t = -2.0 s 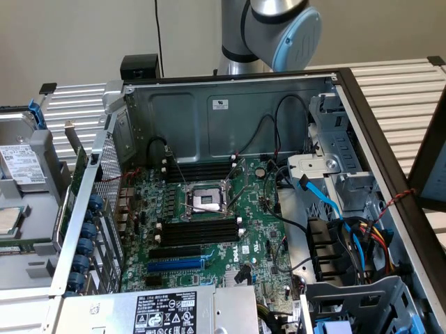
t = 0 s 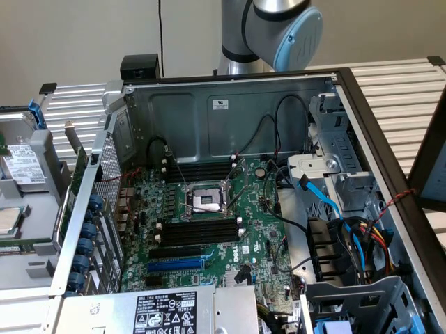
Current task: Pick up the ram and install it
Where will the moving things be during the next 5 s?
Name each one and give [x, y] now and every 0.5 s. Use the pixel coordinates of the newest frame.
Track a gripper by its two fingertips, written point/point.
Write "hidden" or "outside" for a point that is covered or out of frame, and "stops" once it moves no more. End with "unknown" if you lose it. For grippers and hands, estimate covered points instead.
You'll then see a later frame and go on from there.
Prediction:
green RAM stick: [3, 145] [6, 144] [9, 144] [12, 144] [18, 145] [25, 147] [34, 146] [44, 145] [54, 143] [63, 142] [81, 138]
black robot gripper: outside outside outside outside outside outside outside outside outside [52, 137]/[55, 133] [70, 134]/[72, 130]

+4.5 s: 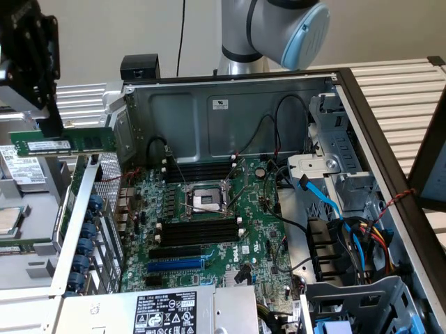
green RAM stick: [63, 142] [81, 138] [98, 136] [116, 135] [133, 134] [151, 132] [168, 131] [183, 128] [194, 123] [196, 116] [197, 111]
black robot gripper: [52, 137]/[55, 133] [70, 134]/[72, 130] [88, 132]/[90, 128] [107, 130]/[109, 126] [125, 129]/[127, 125] [143, 127]/[145, 123] [161, 126]/[162, 122] [176, 123]/[177, 119] [187, 118]/[187, 114] [189, 111]/[190, 108] [190, 107]/[191, 104]

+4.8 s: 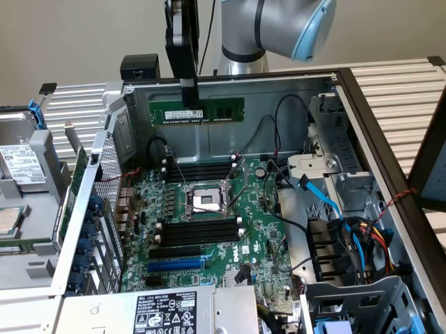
green RAM stick: [197, 111] [197, 111] [197, 111] [197, 112] [197, 115] [198, 121] [198, 128] [197, 135] [197, 141] [197, 148] [192, 154]
black robot gripper: [190, 107]/[191, 104] [190, 107]/[191, 104] [190, 107]/[191, 104] [190, 108]/[191, 104] [191, 111]/[192, 107] [191, 118]/[192, 113] [192, 125]/[192, 120] [191, 131]/[192, 127] [191, 138]/[192, 134] [191, 145]/[192, 141] [186, 150]/[187, 146]

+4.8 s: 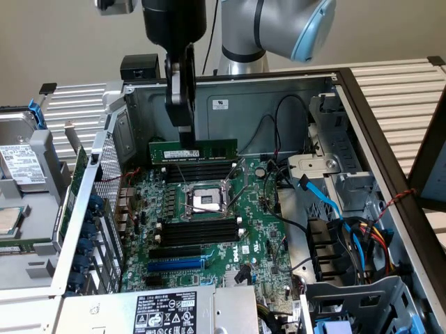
green RAM stick: [194, 152] [190, 157] [190, 163] [191, 170] [192, 175] [193, 180] [195, 186] [195, 192] [195, 197] [195, 202] [195, 205]
black robot gripper: [187, 148]/[188, 144] [184, 154]/[185, 150] [184, 160]/[185, 156] [185, 166]/[186, 162] [187, 172]/[187, 168] [188, 178]/[189, 174] [189, 183]/[190, 179] [190, 189]/[190, 185] [190, 194]/[191, 190] [190, 199]/[191, 195] [190, 202]/[191, 198]

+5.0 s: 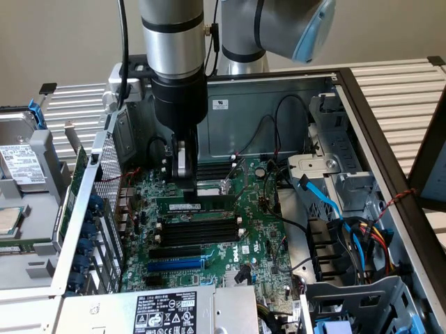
green RAM stick: [195, 205] [195, 208] [195, 210] [195, 212] [195, 212] [195, 213] [196, 214] [196, 215] [196, 216] stops
black robot gripper: [190, 202]/[191, 198] [190, 205]/[190, 201] [190, 207]/[190, 203] [190, 209]/[190, 205] [190, 210]/[190, 206] [190, 211]/[191, 207] [190, 212]/[191, 208] [190, 213]/[191, 209] [191, 214]/[192, 210] stops

